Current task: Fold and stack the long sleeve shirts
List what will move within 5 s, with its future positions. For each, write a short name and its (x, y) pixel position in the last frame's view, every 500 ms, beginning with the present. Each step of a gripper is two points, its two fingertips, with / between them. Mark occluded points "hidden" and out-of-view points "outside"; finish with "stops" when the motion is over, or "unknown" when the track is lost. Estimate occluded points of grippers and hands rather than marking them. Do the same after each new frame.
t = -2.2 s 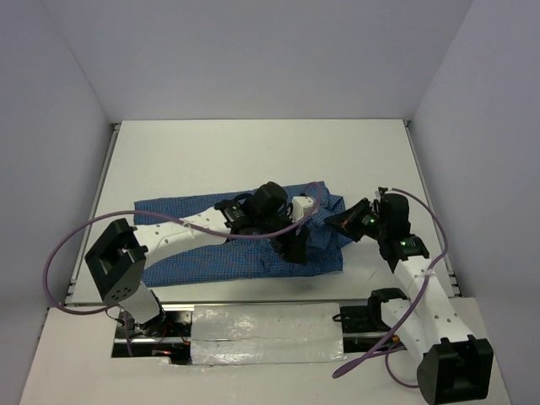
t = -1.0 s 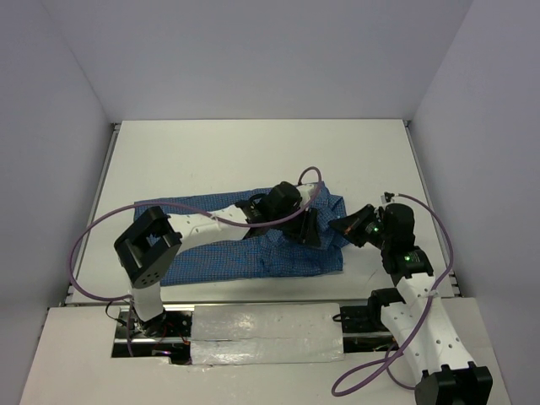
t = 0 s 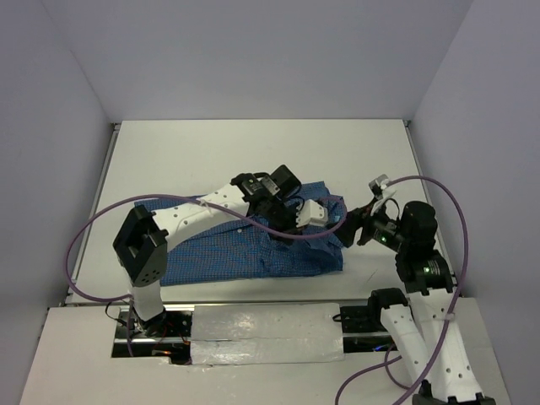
robot's left gripper: (291, 243)/(291, 243) (290, 230)/(290, 230) (290, 228)/(290, 228) (284, 228)/(284, 228) (267, 251)/(267, 251) (273, 220)/(273, 220) (275, 184)/(275, 184) (284, 182)/(284, 182) (282, 186)/(282, 186) (283, 183)/(283, 183) (285, 177)/(285, 177)
robot's right gripper: (328, 224)/(343, 214) (316, 246)/(324, 225) (306, 228)/(311, 216) (295, 237)/(295, 237) (279, 264)/(279, 264) (282, 235)/(282, 235) (289, 211)/(297, 201) (297, 221)/(316, 201) (310, 229)/(330, 208) (322, 224)/(345, 207) (312, 220)/(335, 206)

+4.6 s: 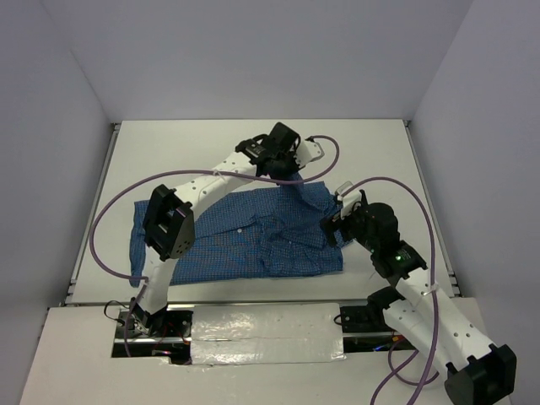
robot's left gripper: (284, 175)/(284, 175) (286, 180)/(286, 180) (282, 176)/(282, 176) (281, 198)/(281, 198) (290, 215)/(288, 233) (289, 213)/(288, 229) (228, 192)/(228, 192) (195, 199)/(195, 199) (195, 194)/(198, 195) (281, 186)/(287, 192) (280, 201)/(287, 208)
robot's right gripper: (321, 224)/(344, 207) (313, 218)/(336, 206) (313, 217)/(327, 213) (310, 221)/(310, 221) (322, 214)/(331, 217) (331, 212)/(331, 212) (295, 194)/(295, 194) (292, 230)/(292, 230) (289, 198)/(298, 197) (318, 220)/(325, 223) (317, 231)/(325, 234)

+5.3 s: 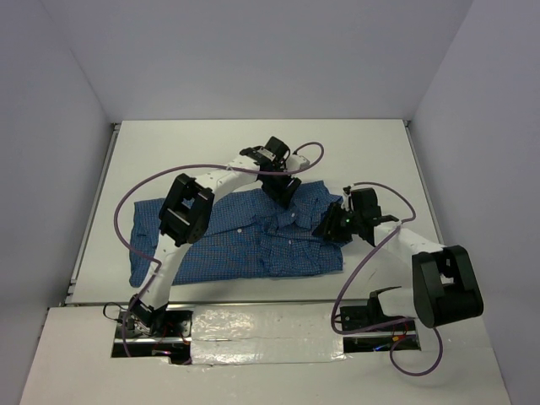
blue checked long sleeve shirt: (240, 235) (240, 235) (240, 235) (240, 235) (240, 235) (240, 232) (239, 219) (245, 210) (246, 210) (257, 206) (262, 208)
robot's left gripper: (278, 198)/(287, 207) (275, 197)/(284, 205) (277, 186)/(290, 198) (160, 148)/(181, 154) (131, 201)/(153, 206) (129, 195)/(151, 200) (137, 192)/(156, 197) (153, 212)/(168, 217) (163, 225)/(174, 229) (186, 248)/(186, 248) (205, 263)/(206, 267)
robot's right gripper: (313, 233)/(322, 237) (316, 237)/(316, 237) (317, 234)/(327, 238) (332, 236)/(343, 242) (332, 258)/(340, 265) (335, 250)/(335, 250) (329, 177)/(330, 177) (323, 146)/(333, 151) (325, 173)/(333, 180) (321, 153)/(321, 153) (318, 138)/(327, 146)

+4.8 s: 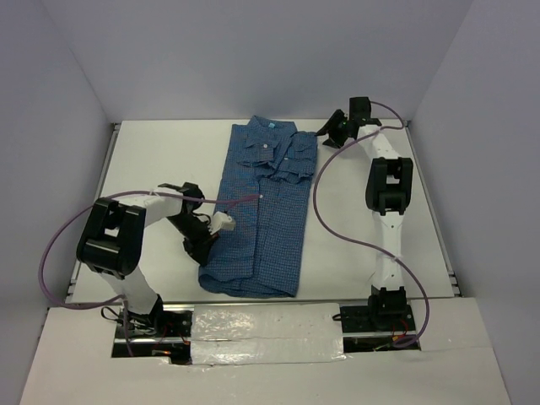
blue checked long sleeve shirt: (262, 208) (262, 208) (262, 208) (268, 209) (274, 211) (278, 213) (278, 213) (278, 188) (279, 177) stops
robot's left gripper: (205, 264)/(206, 265) (202, 239)/(205, 247) (199, 233)/(194, 248) (216, 248)/(211, 259) (240, 261)/(230, 274) (251, 287)/(234, 297) (246, 296)/(246, 296) (248, 217)/(248, 217) (243, 167)/(243, 167) (244, 158)/(244, 158) (241, 160)/(242, 161)
robot's right gripper: (316, 136)/(323, 144) (332, 172)/(343, 179) (289, 258)/(302, 261) (289, 262)/(289, 262) (315, 259)/(322, 262) (319, 269)/(330, 273) (318, 284)/(322, 286) (310, 242)/(310, 242) (311, 186)/(311, 186) (311, 177)/(312, 177) (313, 161)/(319, 165)

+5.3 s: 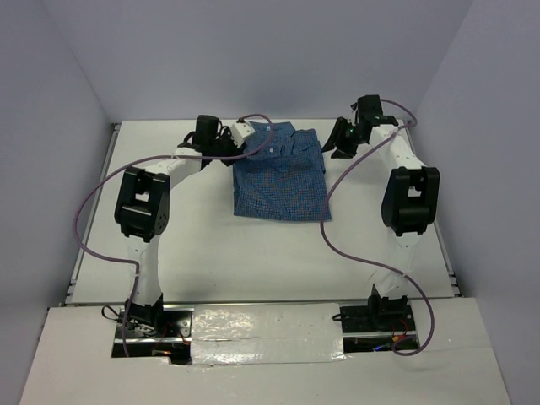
blue checked long sleeve shirt: (280, 173) (280, 173) (280, 173) (278, 175) (274, 174) (274, 174) (274, 174) (274, 175) (275, 189) (271, 206) (267, 223)
robot's left gripper: (238, 151)/(242, 156) (230, 130)/(237, 139) (264, 189)/(270, 196) (240, 208)/(249, 214) (242, 184)/(251, 198) (228, 214)/(225, 232) (231, 209)/(228, 227) (233, 216)/(233, 216) (224, 228)/(224, 228) (214, 246)/(214, 246) (224, 199)/(224, 199)
robot's right gripper: (322, 152)/(330, 157) (309, 163)/(309, 163) (302, 166)/(302, 166) (307, 168)/(307, 168) (307, 158)/(310, 160) (315, 192)/(323, 196) (313, 218)/(322, 224) (312, 223)/(312, 223) (315, 232)/(315, 232) (317, 273)/(317, 273) (318, 232)/(318, 232)

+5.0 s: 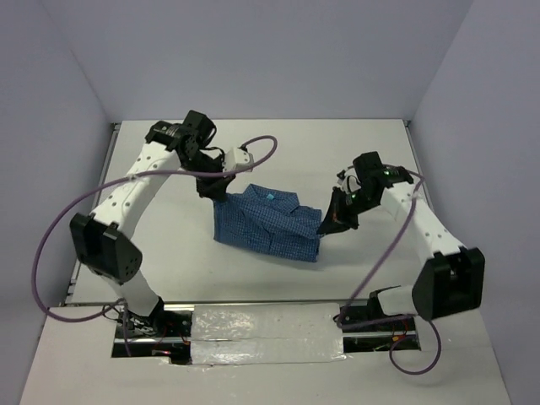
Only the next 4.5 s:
blue checked long sleeve shirt: (267, 224) (268, 215) (271, 204) (269, 200) (267, 197) (267, 197) (267, 197) (269, 197) (285, 193) (307, 186)
robot's left gripper: (224, 200)/(224, 200) (230, 181)/(230, 181) (234, 174)/(234, 174) (235, 171)/(235, 171) (227, 161)/(233, 165) (219, 147)/(225, 150) (237, 173)/(243, 176) (235, 189)/(241, 191) (249, 182)/(255, 184) (279, 179)/(285, 180)
robot's right gripper: (318, 234)/(318, 234) (317, 203)/(317, 203) (311, 180)/(320, 189) (312, 152)/(332, 158) (291, 179)/(291, 179) (291, 172)/(291, 172) (303, 172)/(303, 172) (303, 213)/(303, 213) (319, 185)/(319, 185) (345, 177)/(345, 177)

